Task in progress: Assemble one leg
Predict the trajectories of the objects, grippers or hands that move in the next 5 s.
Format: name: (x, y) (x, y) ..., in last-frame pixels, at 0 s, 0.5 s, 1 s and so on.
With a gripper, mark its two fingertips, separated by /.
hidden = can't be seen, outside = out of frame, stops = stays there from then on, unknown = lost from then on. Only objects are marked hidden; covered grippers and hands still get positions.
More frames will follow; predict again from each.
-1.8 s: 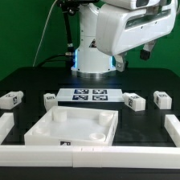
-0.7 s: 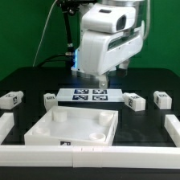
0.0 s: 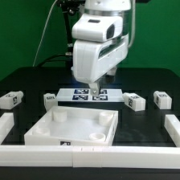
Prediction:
white square tabletop: (75, 129) (75, 129) (75, 129) (74, 129) (73, 129) (75, 129) (86, 132) (105, 133) (123, 133) (134, 134) (134, 134)
gripper: (96, 94)/(108, 84) (86, 110)/(93, 99) (86, 119)/(93, 107) (88, 117)/(92, 109) (90, 113)/(90, 112) (90, 113)/(90, 112) (100, 114)/(100, 113) (102, 115)/(102, 114) (129, 115)/(129, 114) (136, 115)/(136, 114) (137, 120)/(135, 111)

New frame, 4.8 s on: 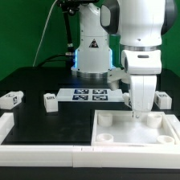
gripper: (137, 118)/(135, 112) (137, 121)/(134, 109) (136, 103)/(136, 95) (132, 91)/(137, 84) (127, 91)/(147, 87) (144, 88)/(170, 87) (141, 86)/(166, 86) (145, 87)/(169, 87) (149, 91)/(171, 90) (149, 96)/(171, 95) (153, 96)/(166, 96)

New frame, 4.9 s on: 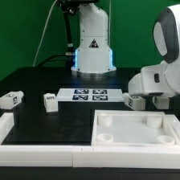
white table leg with tags: (160, 100) (160, 94) (159, 88) (159, 83) (159, 80) (159, 74) (161, 69) (163, 73) (165, 76) (168, 80) (170, 85)
gripper: (152, 96)/(166, 96) (154, 96)/(164, 96) (154, 96)/(164, 95) (155, 74)/(166, 74) (155, 74)/(166, 74) (155, 73)/(166, 73) (155, 63)/(166, 63) (157, 69)/(169, 68) (159, 71)/(172, 70) (158, 74)/(170, 73) (159, 82)/(173, 80)

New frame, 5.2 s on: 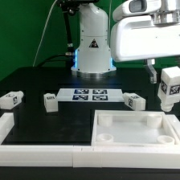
white table leg with tags: (171, 88) (167, 92) (167, 103) (168, 114) (168, 121) stops
gripper: (159, 82)/(173, 81) (154, 86)/(168, 85) (155, 92)/(169, 91) (156, 110)/(169, 109) (155, 115)/(168, 114) (155, 116)/(169, 114) (147, 117)/(177, 113) (152, 105)/outside (152, 105)/outside (148, 109)/(178, 103) (146, 115)/(178, 109)

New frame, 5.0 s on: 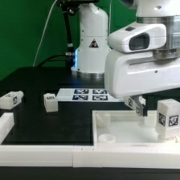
gripper: (146, 115)/(178, 109) (151, 115)/(178, 110) (158, 114)/(173, 111) (162, 113)/(178, 115) (164, 112)/(178, 116) (155, 112)/outside (158, 116)/outside (160, 117)/outside (163, 115)/(178, 114) (162, 115)/(178, 118) (164, 114)/(178, 119)

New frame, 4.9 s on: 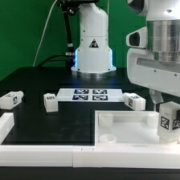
gripper: (164, 114)/(178, 119) (156, 113)/outside (156, 117)/outside (162, 117)/outside (162, 116)/(178, 117) (162, 115)/(174, 120) (157, 113)/outside (154, 117)/outside (155, 119)/outside (163, 118)/(178, 117) (163, 117)/(178, 120)

